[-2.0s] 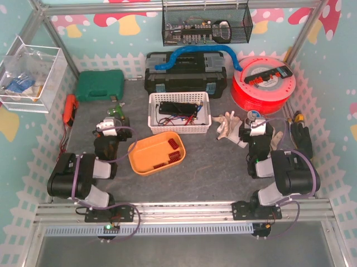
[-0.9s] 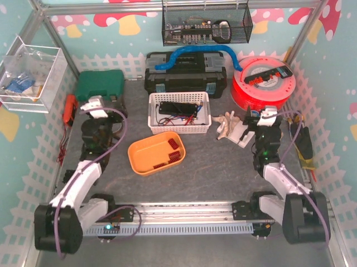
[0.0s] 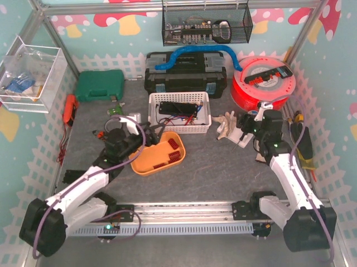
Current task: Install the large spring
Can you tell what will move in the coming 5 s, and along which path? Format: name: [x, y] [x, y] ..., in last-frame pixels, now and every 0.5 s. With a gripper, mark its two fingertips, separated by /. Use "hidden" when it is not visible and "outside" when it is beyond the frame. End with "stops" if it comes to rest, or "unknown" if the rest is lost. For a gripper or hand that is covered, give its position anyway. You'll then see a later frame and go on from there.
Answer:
beige work glove: [229, 126] [229, 126] [229, 126] [229, 126] [231, 124] [236, 120] hidden [276, 141] [275, 144] stops
robot's left gripper: [150, 123]/[164, 125] [160, 131]/[177, 137] [156, 130]/[174, 137] stops
robot's right gripper: [238, 113]/[253, 116] [232, 119]/[240, 121] [228, 124]/[233, 125] [228, 125]/[233, 125] [231, 121]/[232, 121] [256, 105]/[257, 105] [283, 127]/[283, 128] [275, 136]/[286, 147] [250, 125]/[264, 135] [234, 138]/[239, 142] [234, 144]/[239, 148]

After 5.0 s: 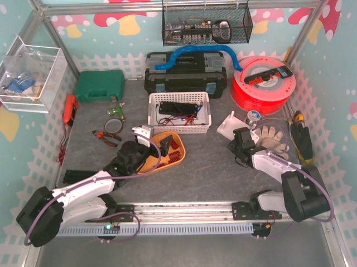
black screwdriver: hidden hidden [247, 129] [256, 124] hidden hidden hidden hidden hidden hidden hidden
robot's left gripper: [154, 129]/[172, 136] [154, 129]/[172, 136] [153, 129]/[171, 136] [154, 129]/[172, 136] [153, 129]/[172, 136] [153, 129]/[171, 136] [149, 131]/[167, 135] [160, 144]/[167, 142] [168, 146]/[174, 143] [170, 148]/[176, 145] [171, 146]/[177, 143]
robot's right gripper: [234, 144]/[238, 148] [235, 145]/[236, 146] [235, 140]/[236, 141] [243, 132]/[244, 133] [256, 144]/[257, 145] [254, 150]/[258, 155] [252, 133]/[265, 144] [237, 122]/[253, 128] [227, 128]/[243, 132] stops

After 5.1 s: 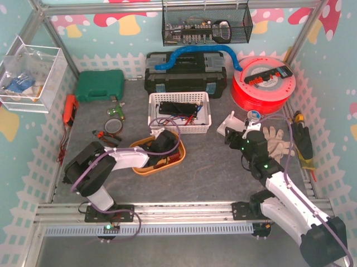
large red spring: hidden hidden hidden [170, 136] [175, 145] [178, 147] [185, 142] [190, 138] hidden hidden hidden
robot's left gripper: [171, 146]/[177, 143] [169, 145]/[176, 142] [168, 145]/[174, 143] [167, 136]/[173, 135] [177, 142]/[182, 148] [176, 144]/[180, 150] [173, 142]/[182, 153] [162, 132]/[180, 147] [158, 131]/[177, 144] stops
robot's right gripper: [226, 128]/[243, 131] [226, 128]/[242, 131] [223, 130]/[239, 131] [207, 128]/[221, 126] [186, 138]/[195, 133] [174, 148]/[182, 142] [175, 147]/[178, 145] [196, 128]/[201, 127] [231, 112]/[236, 112] [234, 105]/[239, 105] [232, 108]/[237, 108]

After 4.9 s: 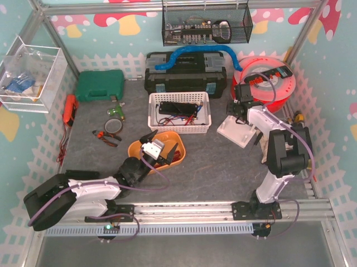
large red spring: [174, 155] [174, 155] [174, 155] [174, 155] [174, 155] [174, 155] [174, 155] [173, 154] [173, 151] [173, 150] [172, 144]
robot's left gripper: [158, 131]/[177, 144] [158, 131]/[177, 144] [158, 131]/[178, 144] [154, 121]/[175, 125] [154, 137]/[166, 138] [171, 133]/[177, 139] [172, 146]/[176, 153] [171, 152]/[174, 159] [169, 151]/[171, 156] [169, 149]/[171, 154] [168, 143]/[170, 148]
robot's right gripper: [232, 108]/[237, 108] [230, 110]/[235, 110] [227, 108]/[239, 109] [206, 120]/[223, 119] [211, 121]/[228, 122] stops

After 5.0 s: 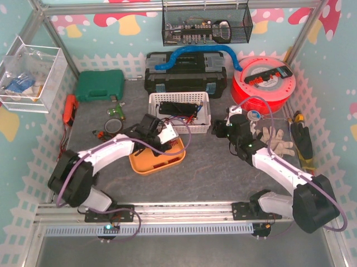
large red spring: [172, 144] [177, 129] [186, 147] [179, 147] [180, 146] [189, 139] hidden hidden hidden hidden [252, 128]
robot's left gripper: [168, 142]/[170, 148] [172, 129]/[177, 135] [182, 146]/[186, 152] [178, 144]/[182, 150] [177, 144]/[182, 150] [173, 137]/[186, 152] stops
robot's right gripper: [212, 120]/[229, 120] [194, 122]/[208, 119] [184, 130]/[194, 125] [176, 138]/[186, 131] [177, 143]/[181, 140] [187, 135]/[191, 133] [233, 116]/[239, 116] [255, 117]/[261, 119] [254, 118]/[260, 120] [253, 119]/[259, 121] [249, 121]/[259, 124]

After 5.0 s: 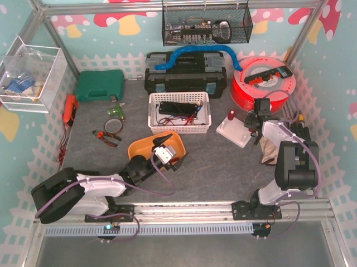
robot's left gripper: [173, 135]/[188, 153] [173, 131]/[189, 148] [157, 121]/[177, 130] [155, 111]/[170, 116] [160, 137]/[168, 143] [164, 148]/[169, 153] [165, 151]/[170, 155] [168, 153]/[172, 158] [168, 156]/[172, 161] [166, 149]/[170, 154] [169, 152]/[173, 158]
robot's right gripper: [249, 121]/[259, 124] [240, 112]/[255, 117] [219, 121]/[238, 124] [228, 117]/[246, 123] [231, 126]/[250, 130] [232, 127]/[252, 129] [232, 125]/[253, 126] [236, 124]/[257, 125] [240, 126]/[262, 128] [244, 128]/[266, 131] [244, 128]/[266, 132]

